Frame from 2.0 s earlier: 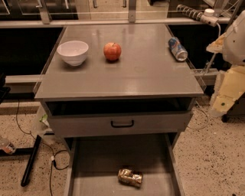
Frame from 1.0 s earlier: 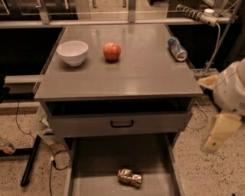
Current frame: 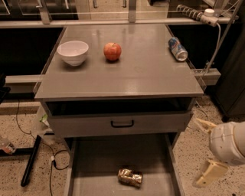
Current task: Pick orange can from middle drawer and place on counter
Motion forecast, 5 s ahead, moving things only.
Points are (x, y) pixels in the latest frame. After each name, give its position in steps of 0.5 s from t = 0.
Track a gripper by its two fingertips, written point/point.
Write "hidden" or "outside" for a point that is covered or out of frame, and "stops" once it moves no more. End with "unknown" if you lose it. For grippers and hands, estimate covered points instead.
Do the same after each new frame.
robot gripper: (194, 119)/(194, 185) (189, 124)/(189, 188) (175, 139)/(176, 194) (162, 148)/(162, 194) (154, 154)/(152, 194) (151, 155)/(149, 194) (145, 157)/(142, 194) (141, 154)/(137, 194) (140, 154)/(135, 194) (138, 155)/(133, 194) (136, 158)/(132, 194)

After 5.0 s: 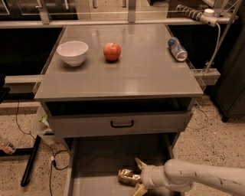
orange can: (130, 178) (130, 178) (130, 178) (130, 177) (132, 174) (136, 169) (145, 160) (160, 140) (165, 132) (164, 128) (161, 114)
robot gripper: (136, 158)/(132, 194) (133, 163)/(129, 193) (131, 167)/(127, 187) (131, 168)/(128, 185) (132, 165)/(129, 184) (136, 160)/(135, 179) (145, 150)/(145, 170) (159, 130)/(159, 151) (164, 122)/(164, 144) (162, 117)/(163, 140) (158, 103)/(160, 128)

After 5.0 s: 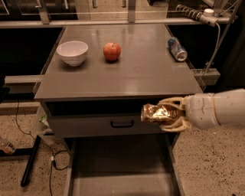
orange can: (161, 114) (156, 89) (152, 70) (148, 55) (145, 39) (146, 43) (149, 52) (146, 60) (145, 63) (146, 63) (148, 65)
robot gripper: (158, 103)/(160, 128) (154, 77)/(156, 101) (152, 59)/(152, 80) (150, 44)/(147, 64) (149, 29)/(143, 47) (150, 33)/(145, 52) (152, 42)/(146, 60) (149, 50)/(144, 68) (149, 53)/(144, 71) (149, 52)/(145, 72) (150, 49)/(145, 77)

